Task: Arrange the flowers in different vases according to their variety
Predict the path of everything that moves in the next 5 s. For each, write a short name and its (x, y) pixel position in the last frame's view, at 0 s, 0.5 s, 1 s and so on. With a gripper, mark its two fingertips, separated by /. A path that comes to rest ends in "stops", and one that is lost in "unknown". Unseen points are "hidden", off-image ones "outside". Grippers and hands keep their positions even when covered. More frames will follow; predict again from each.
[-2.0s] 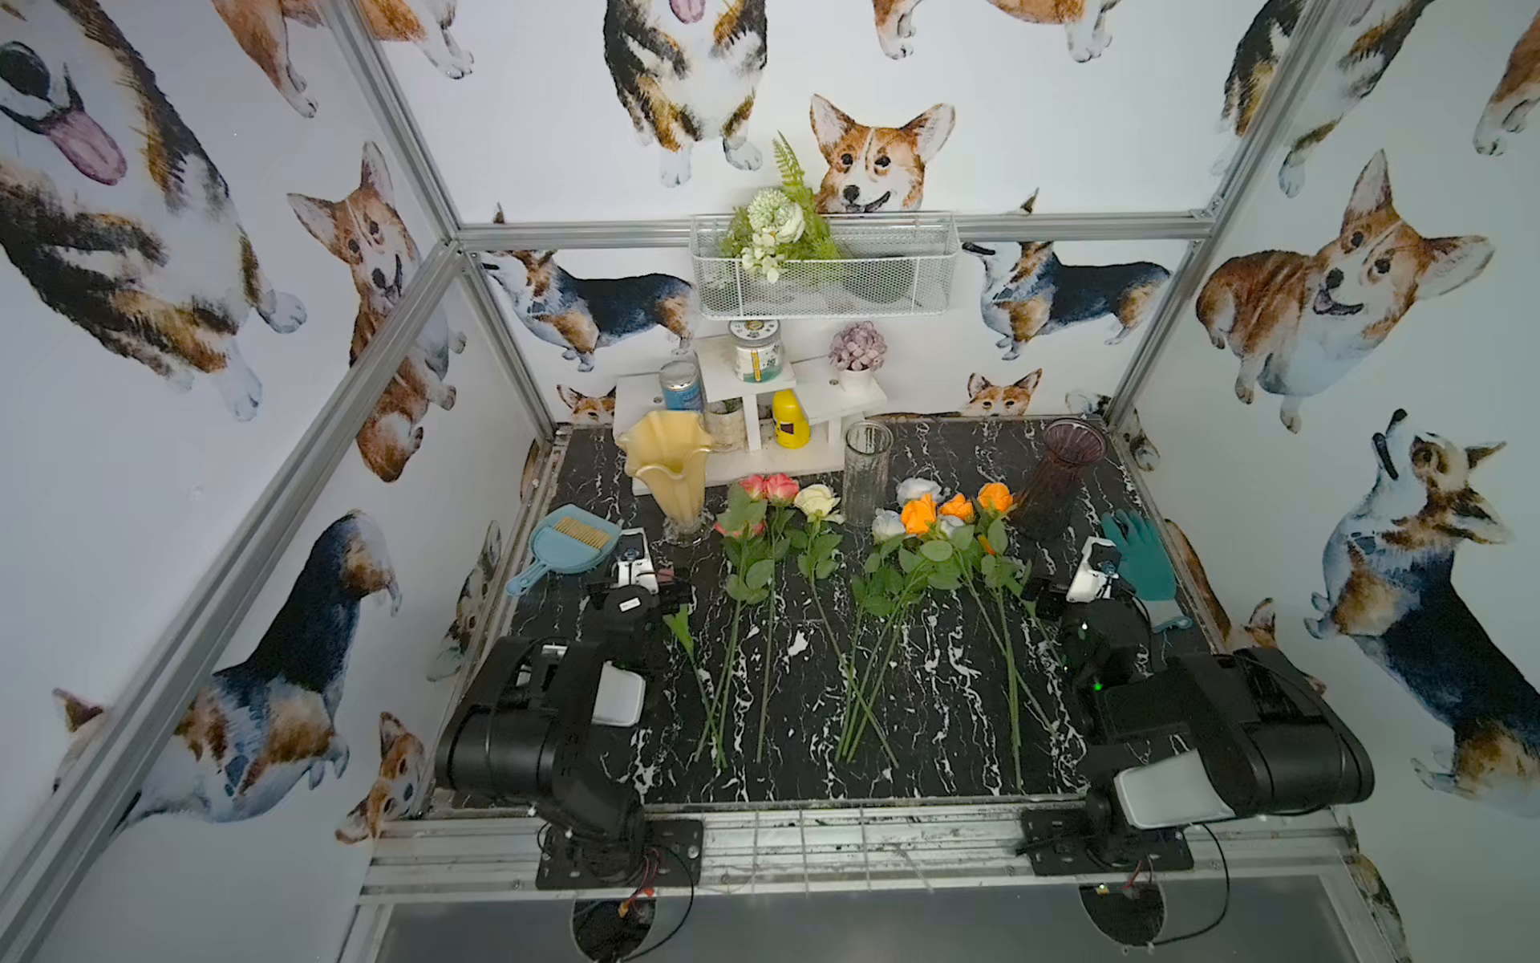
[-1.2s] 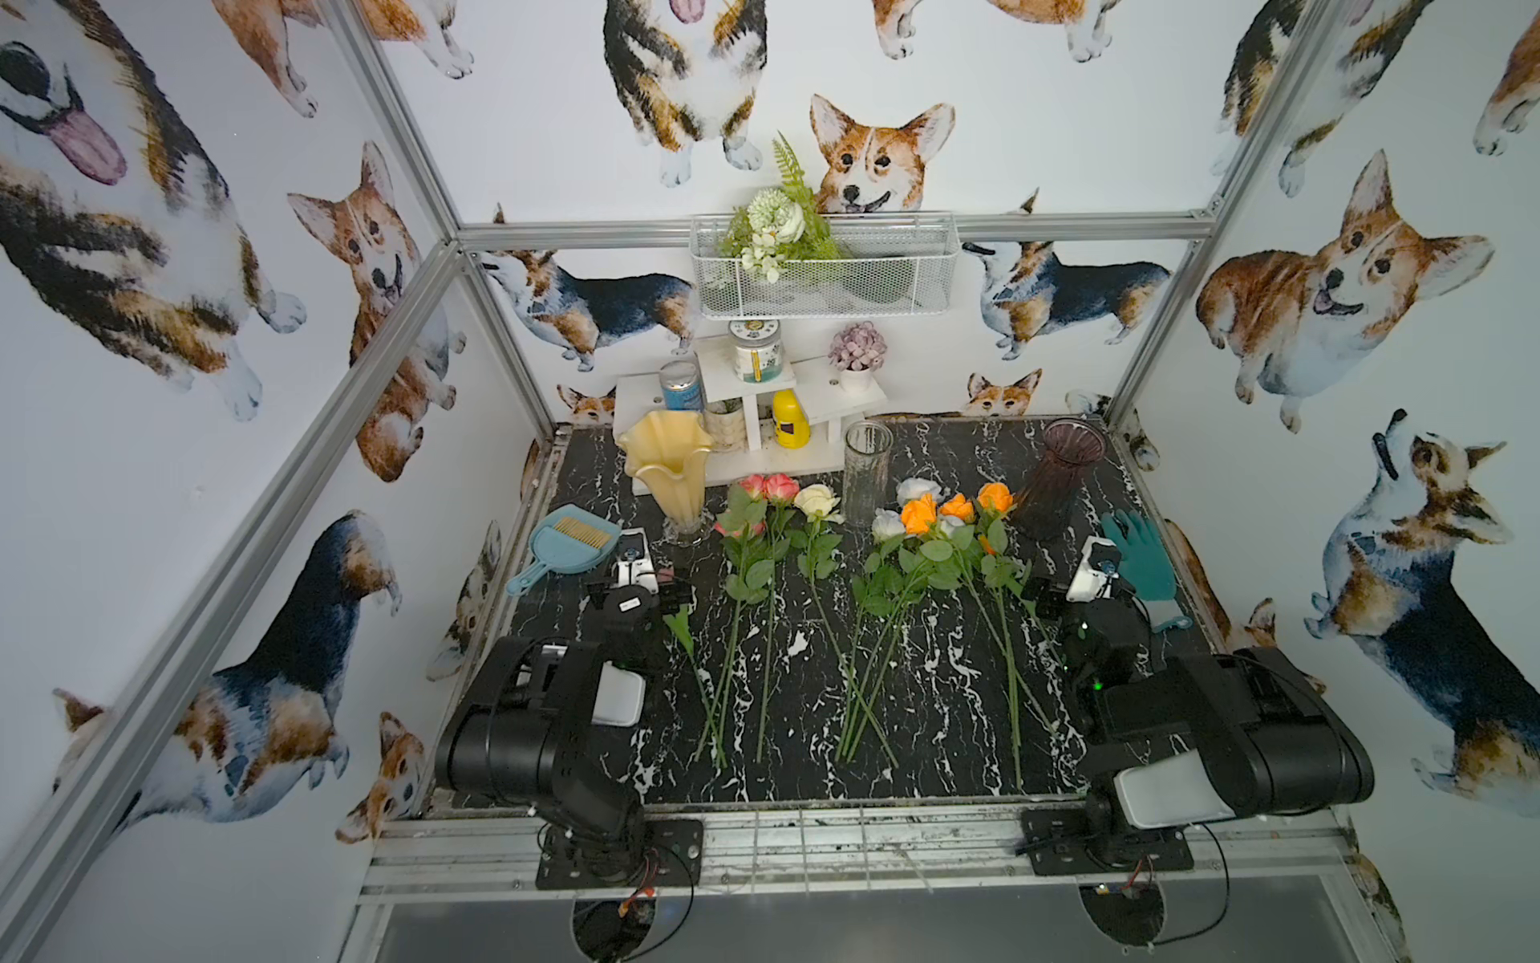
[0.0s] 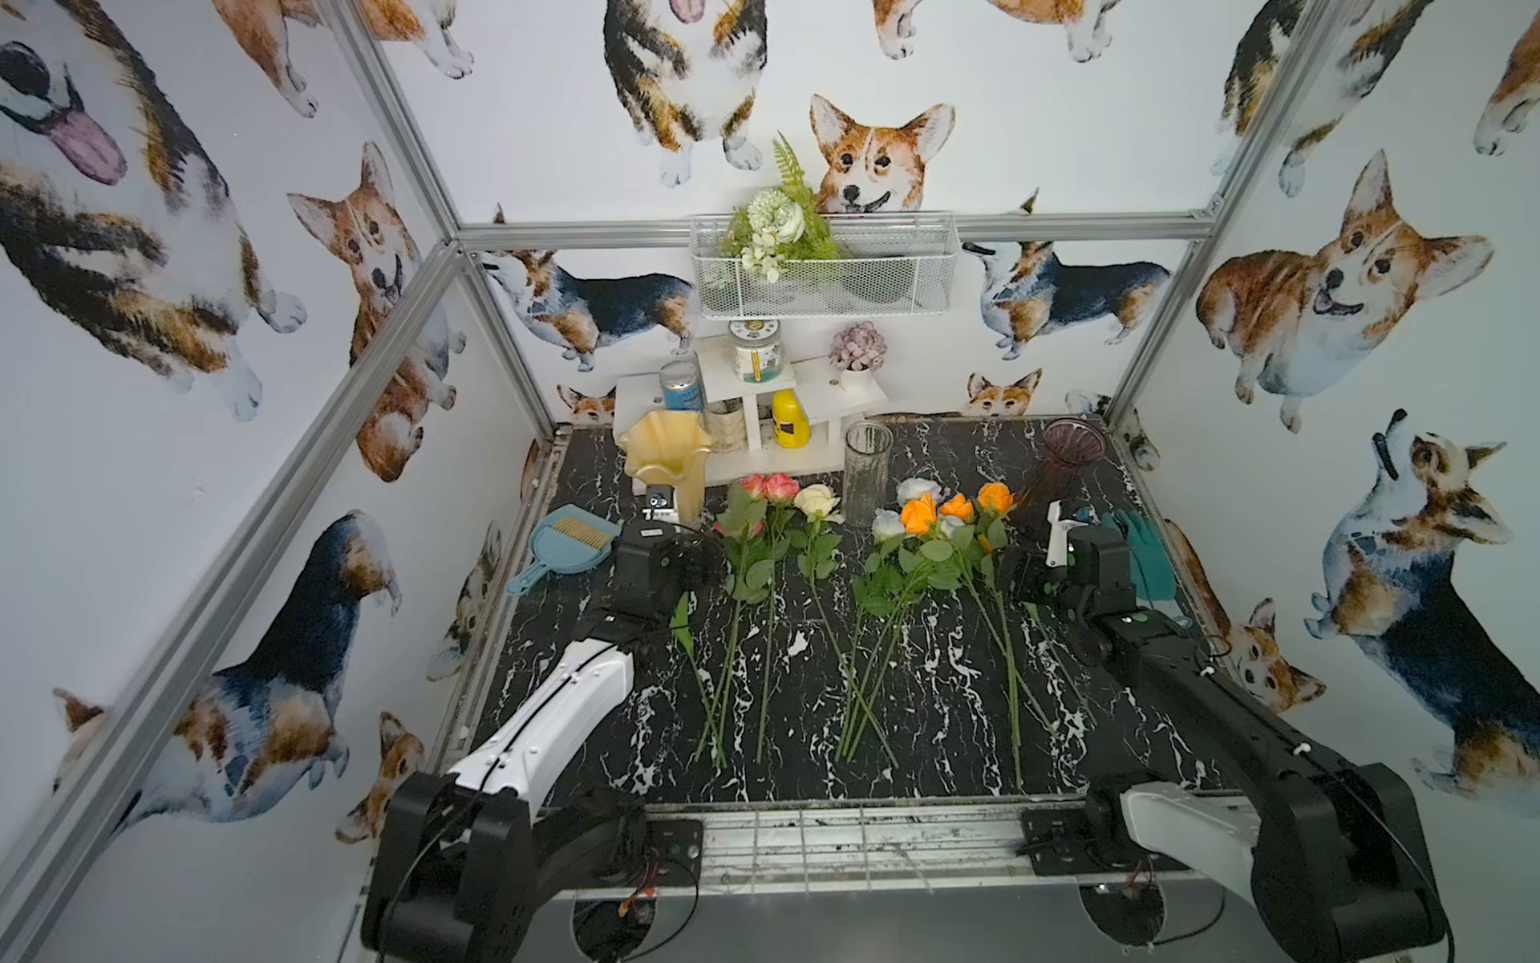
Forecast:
orange rose with narrow leaves: (1003, 612) (1003, 612) (1004, 612) (1008, 612) (1009, 612) (1010, 612) (1011, 610) (1026, 565) (1066, 437) (1139, 298) (1188, 237)
left gripper: (688, 544)/(722, 549) (717, 573)/(746, 580) (719, 575)/(748, 583) (719, 575)/(748, 583) (719, 575)/(748, 583) (719, 575)/(748, 583) (719, 575)/(748, 583) (719, 575)/(748, 583) (718, 575)/(747, 582) (707, 588)/(738, 596) (705, 595)/(736, 602)
right gripper: (1011, 575)/(1044, 578) (1001, 612)/(1032, 609) (1002, 612)/(1028, 609) (1009, 612)/(1022, 610) (1011, 612)/(1020, 612) (1011, 612)/(1020, 612) (1013, 610)/(1022, 610) (1026, 580)/(1036, 580) (1050, 504)/(1059, 505) (1089, 395)/(1099, 397) (1111, 349)/(1121, 352)

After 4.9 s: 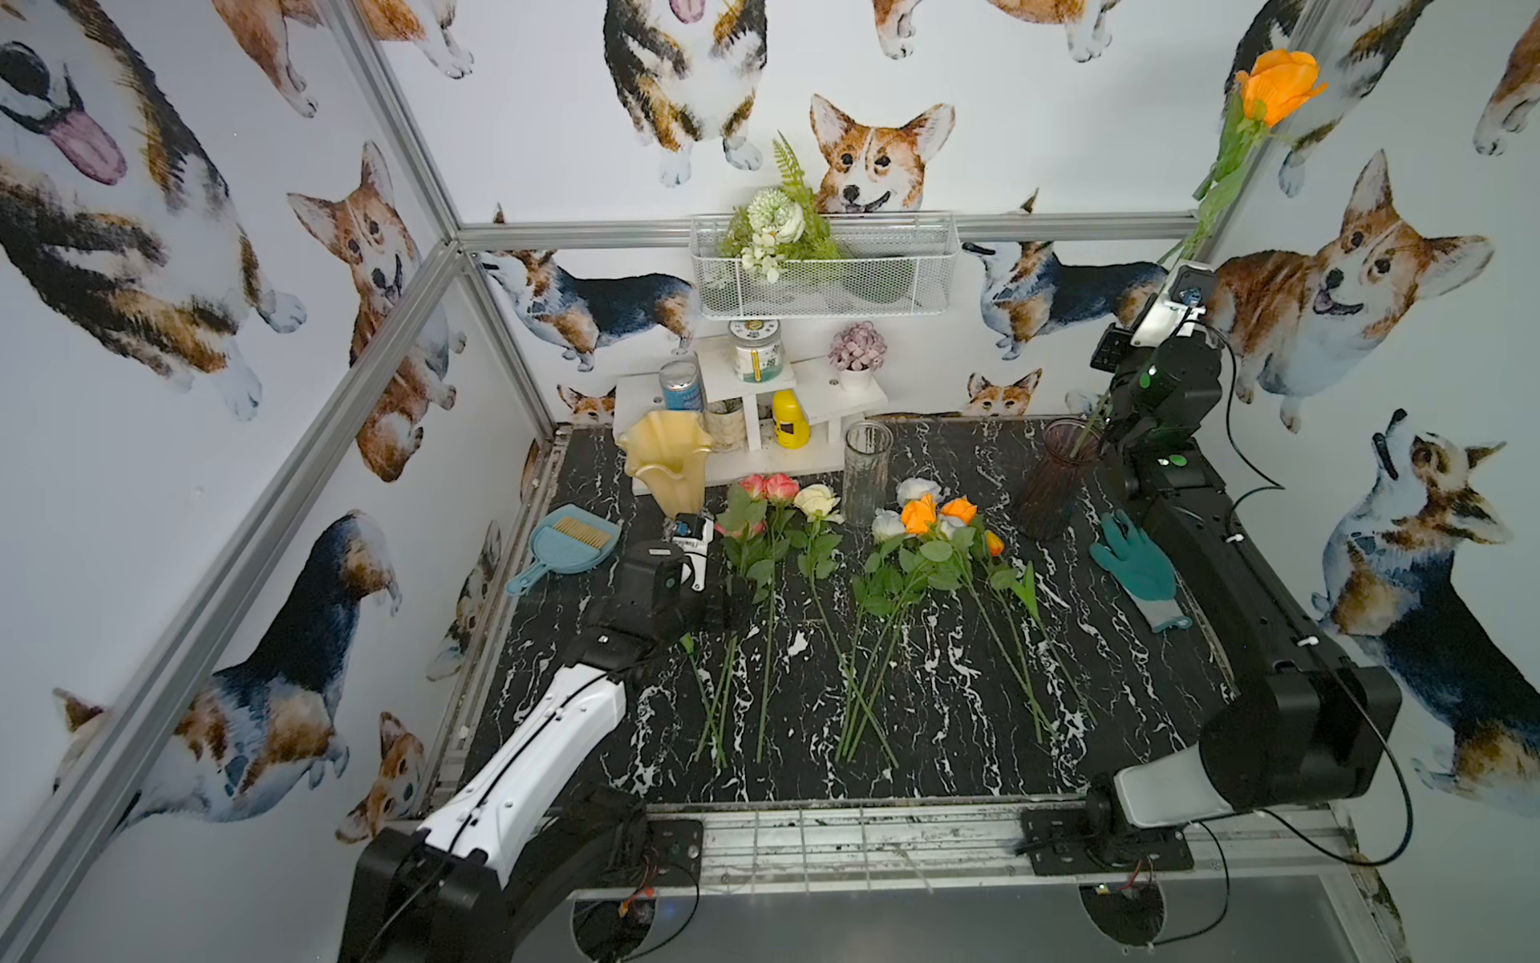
orange rose with narrow leaves: (1193, 231) (1150, 286) (1106, 367) stops
pink tulip: (688, 650) (688, 650) (688, 650) (688, 650) (688, 650) (688, 650) (687, 643) (641, 573) (617, 425) (612, 309) (640, 340)
left gripper: (705, 595)/(736, 602) (700, 596)/(732, 602) (690, 599)/(723, 604) (676, 613)/(710, 618) (676, 639)/(710, 643) (679, 655)/(709, 660) (686, 652)/(696, 655) (654, 614)/(663, 615) (640, 502)/(649, 502) (636, 395)/(645, 395) (652, 412)/(662, 412)
right gripper: (1114, 347)/(1124, 349) (1095, 363)/(1109, 366) (1076, 370)/(1109, 377) (1048, 416)/(1086, 423) (1024, 486)/(1063, 491) (1020, 524)/(1058, 528) (1013, 540)/(1051, 545) (1011, 549)/(1050, 554) (1011, 560)/(1049, 565) (1011, 571)/(1049, 576) (1011, 573)/(1049, 578)

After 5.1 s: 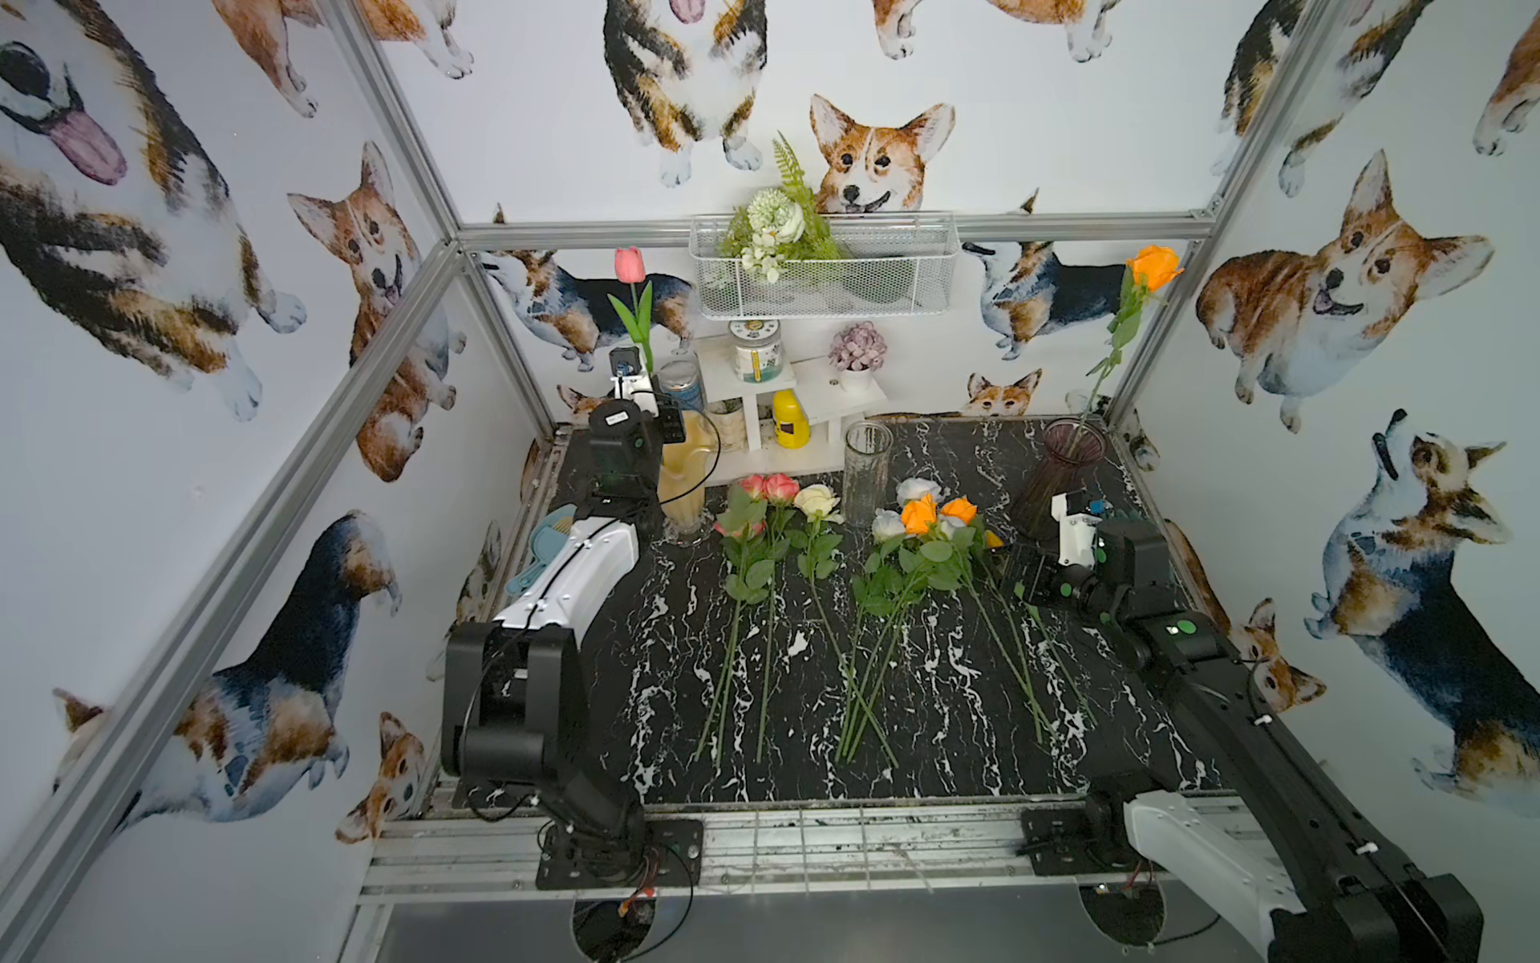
pink tulip: (645, 347) (657, 424) stops
orange rose with broad leaves: (972, 599) (972, 599) (972, 599) (972, 599) (972, 599) (972, 599) (967, 602) (965, 592) (991, 520) (1043, 417) (1096, 334)
left gripper: (654, 416)/(664, 416) (650, 414)/(691, 414) (652, 458)/(693, 459) (659, 509)/(696, 511) (669, 541)/(705, 543) (686, 554)/(722, 556) (688, 554)/(724, 556) (688, 554)/(724, 556) (690, 557)/(726, 559) stops
right gripper: (1011, 573)/(1049, 578) (1006, 580)/(1044, 583) (995, 592)/(1032, 593) (982, 602)/(1017, 601) (971, 611)/(1003, 607) (967, 614)/(999, 609) (975, 616)/(984, 614) (975, 614)/(984, 612) (998, 568)/(1008, 567) (1036, 495)/(1045, 495) (1070, 427)/(1080, 428)

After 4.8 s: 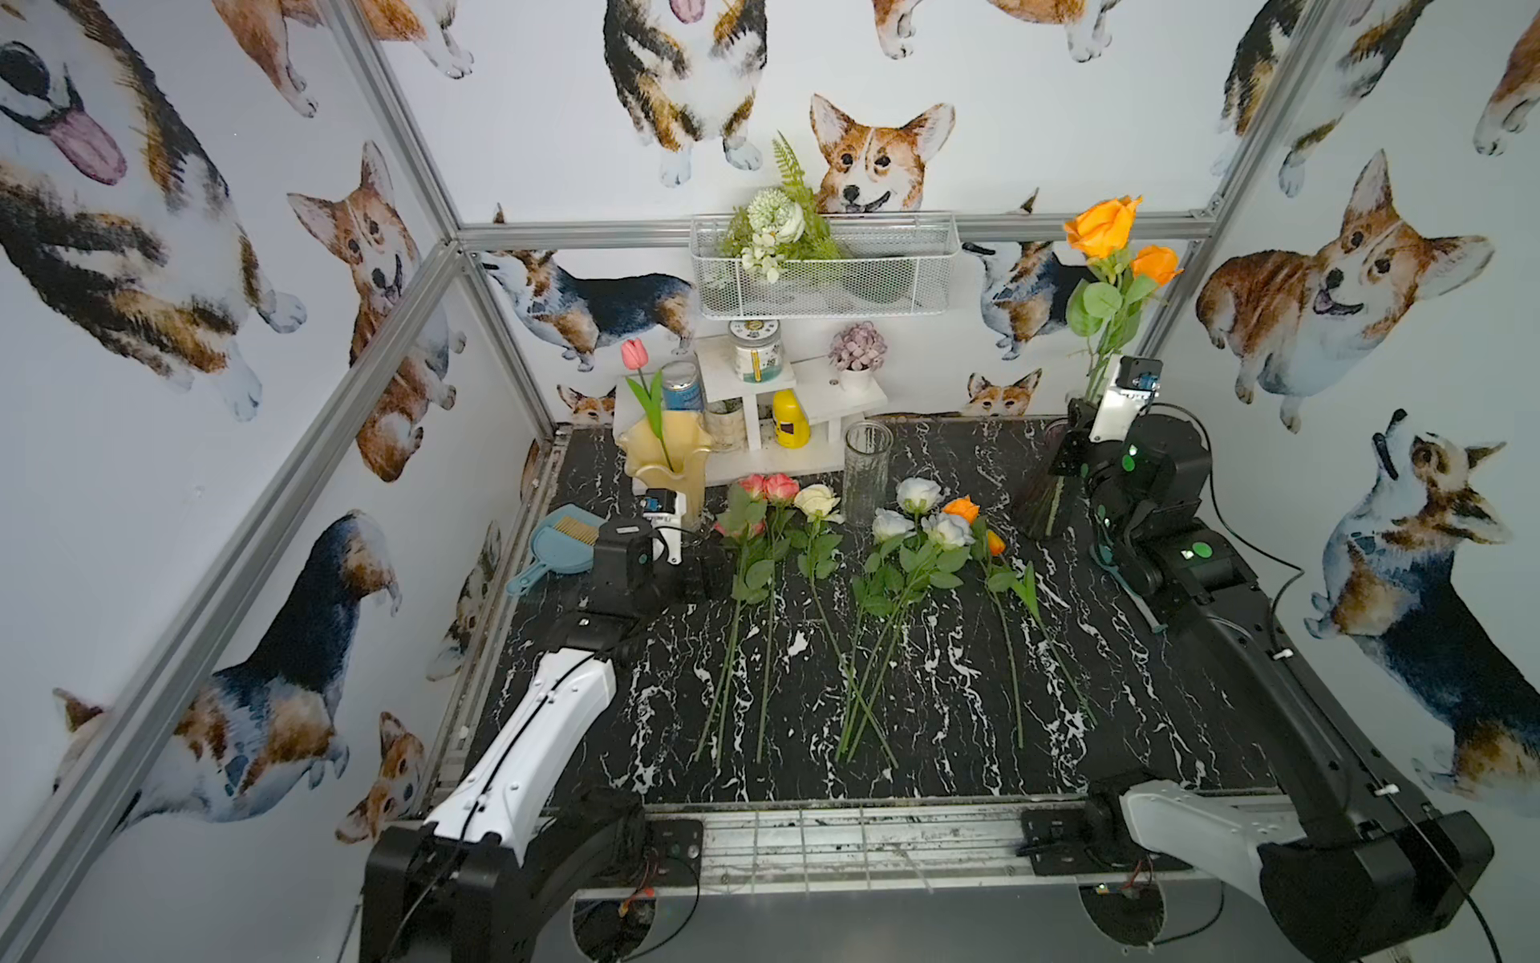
orange rose with broad leaves: (1088, 347) (1109, 315) (1113, 312) (1047, 404) stops
cream rose: (833, 604) (833, 604) (833, 604) (833, 604) (833, 604) (833, 604) (833, 604) (833, 604) (833, 604) (833, 596) (820, 543)
left gripper: (695, 563)/(731, 566) (697, 565)/(733, 567) (698, 566)/(734, 569) (703, 568)/(739, 573) (726, 582)/(759, 590) (752, 593)/(783, 603) (777, 598)/(807, 606) (800, 602)/(829, 609) (823, 607)/(852, 612) (828, 612)/(838, 614) (811, 594)/(821, 597)
right gripper: (1066, 441)/(1076, 441) (1077, 407)/(1086, 408) (1079, 383)/(1094, 387) (1056, 397)/(1092, 404) (1052, 432)/(1088, 439) (1046, 470)/(1082, 478) (1042, 488)/(1078, 495) (1038, 499)/(1076, 506) (1035, 510)/(1073, 518) (1025, 526)/(1063, 533) (981, 572)/(1016, 578)

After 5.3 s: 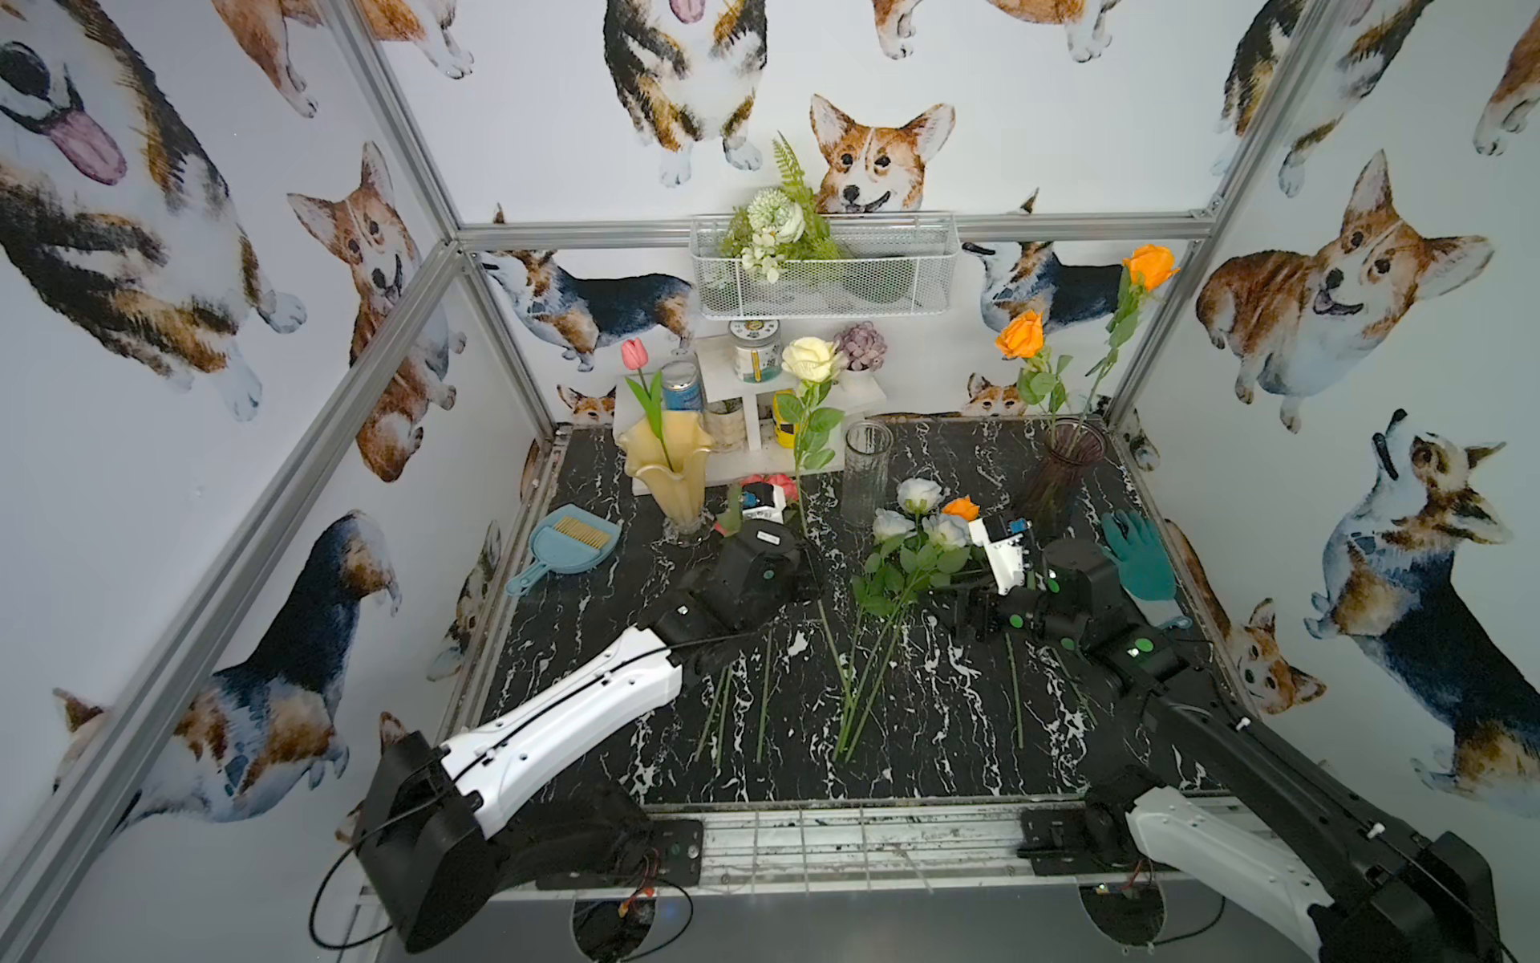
cream rose: (808, 484) (818, 471) (822, 473) (848, 447) (892, 374) (910, 280) (893, 282) (874, 320) (857, 350) (847, 368) (847, 368)
left gripper: (801, 568)/(811, 571) (803, 566)/(813, 569) (804, 571)/(813, 573) (794, 569)/(813, 579) (764, 575)/(793, 591) (727, 595)/(757, 607) (718, 606)/(749, 615) (718, 609)/(750, 618) (721, 614)/(752, 622) stops
right gripper: (934, 609)/(962, 619) (844, 590)/(864, 611) (805, 577)/(817, 594) (829, 557)/(837, 563) (863, 488)/(873, 493) (879, 386)/(889, 391) (871, 368)/(880, 373) (869, 396)/(884, 403) (875, 425)/(898, 437) (890, 460)/(918, 476) (919, 503)/(946, 522)

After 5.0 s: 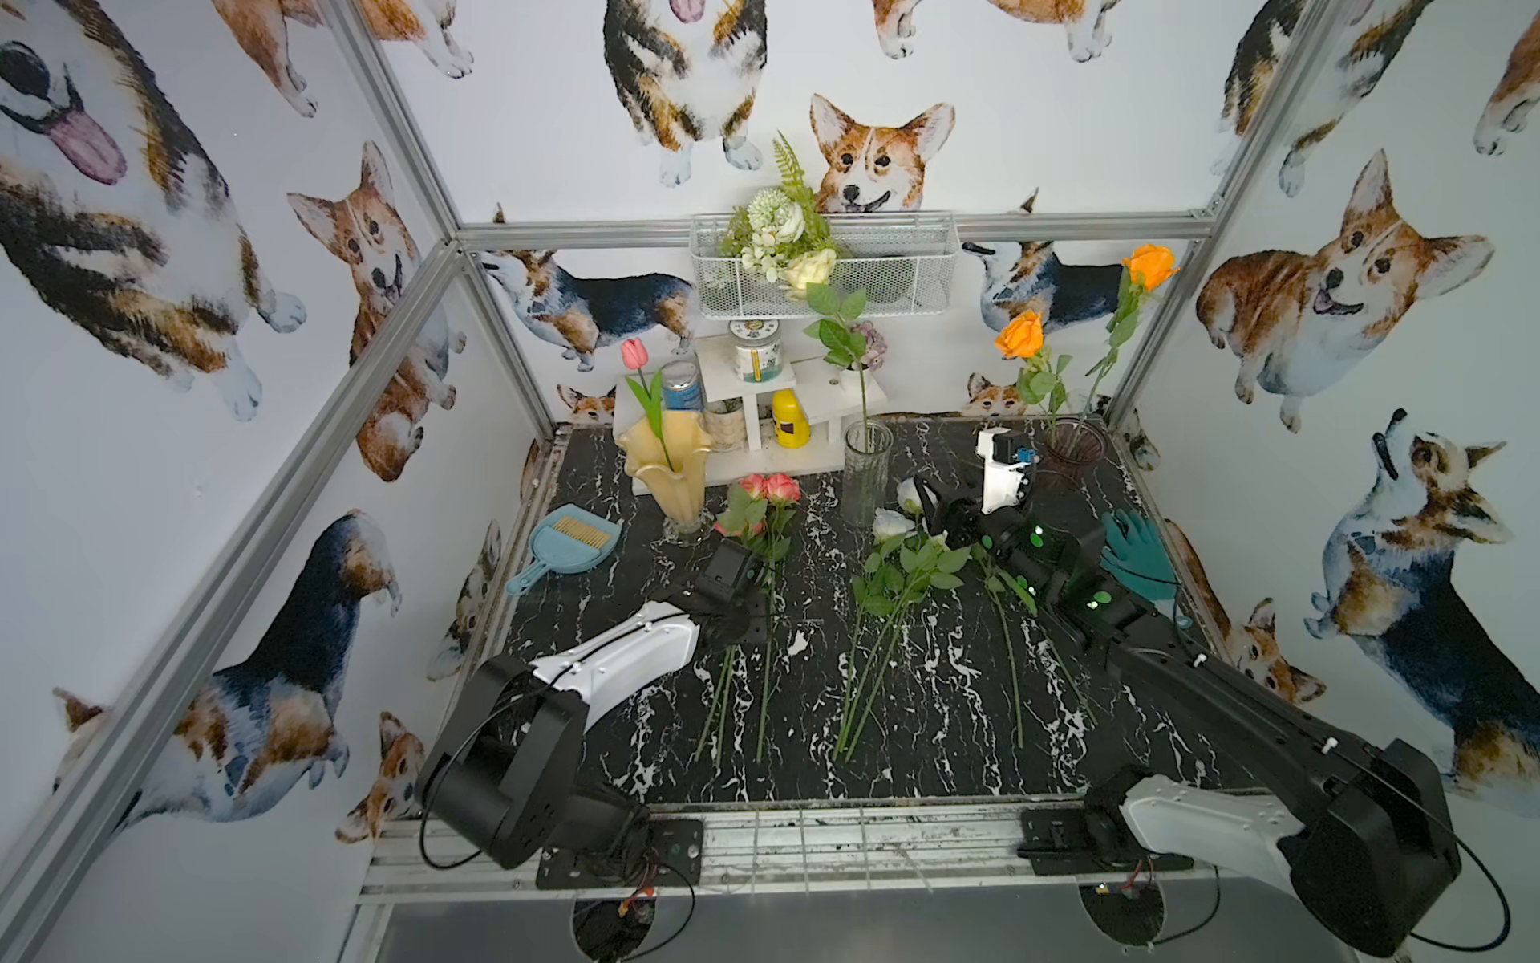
pink rose: (739, 599) (739, 599) (739, 599) (750, 586) (742, 530) (710, 435) (643, 286) (621, 217) (654, 295) (681, 354) (681, 354)
left gripper: (731, 619)/(763, 626) (734, 624)/(765, 631) (738, 627)/(761, 633) (746, 624)/(756, 626) (738, 598)/(748, 600) (716, 554)/(726, 556) (672, 452)/(682, 452) (655, 377)/(665, 377) (663, 393)/(684, 393) (668, 409)/(710, 409) (671, 429)/(715, 429)
right gripper: (919, 503)/(946, 522) (929, 513)/(955, 532) (934, 520)/(961, 540) (936, 529)/(962, 548) (937, 538)/(964, 557) (941, 547)/(968, 566) (950, 549)/(977, 571) stops

